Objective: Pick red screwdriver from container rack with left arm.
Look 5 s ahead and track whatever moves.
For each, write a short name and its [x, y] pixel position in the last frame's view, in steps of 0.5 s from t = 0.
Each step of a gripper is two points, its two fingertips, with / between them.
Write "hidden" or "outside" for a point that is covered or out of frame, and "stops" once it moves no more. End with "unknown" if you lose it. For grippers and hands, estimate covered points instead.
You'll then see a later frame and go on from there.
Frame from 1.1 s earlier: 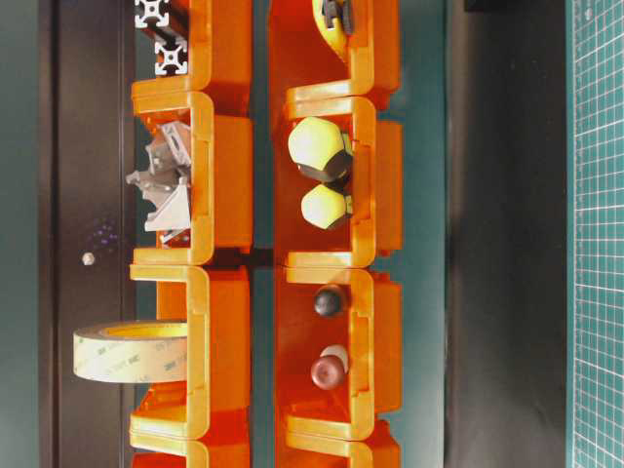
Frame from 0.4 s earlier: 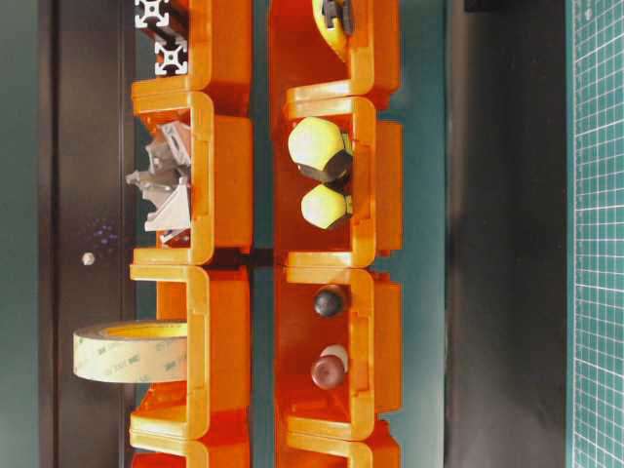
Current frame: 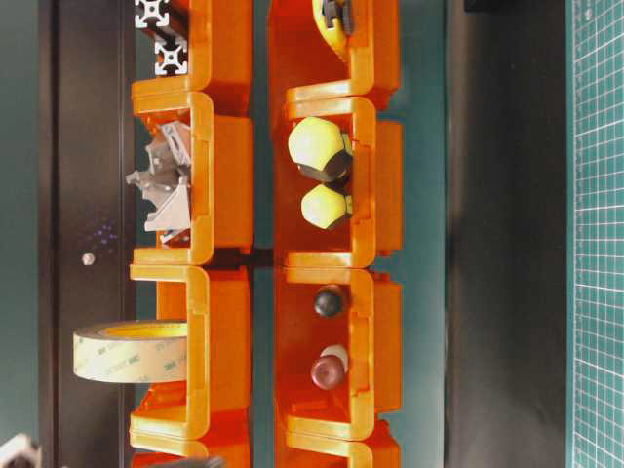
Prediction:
red and white screwdriver: [331, 364] [331, 364] [331, 364] [331, 364] [331, 364] [331, 363] [330, 362] [314, 372] [193, 401] [238, 443] [494, 359]
black two-finger gripper: [220, 459]/[225, 465] [245, 398]/[251, 404] [260, 376]/[287, 389] [261, 363]/[331, 388] [284, 348]/[370, 377] [293, 345]/[373, 371] [311, 357]/[349, 369] [286, 371]/[323, 388] [117, 421]/[156, 454] outside [422, 420]/[493, 456]

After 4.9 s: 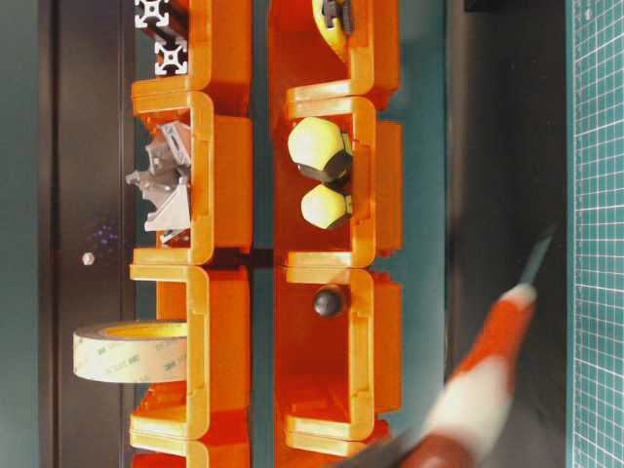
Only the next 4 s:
red and white screwdriver: [487, 368] [546, 297] [559, 292] [568, 293] hidden hidden hidden hidden hidden
black two-finger gripper: [413, 433]/[485, 466] [491, 322]/[556, 360] [508, 311]/[568, 347] [516, 308]/[587, 356] [492, 291]/[617, 379] [464, 302]/[594, 373] outside outside outside

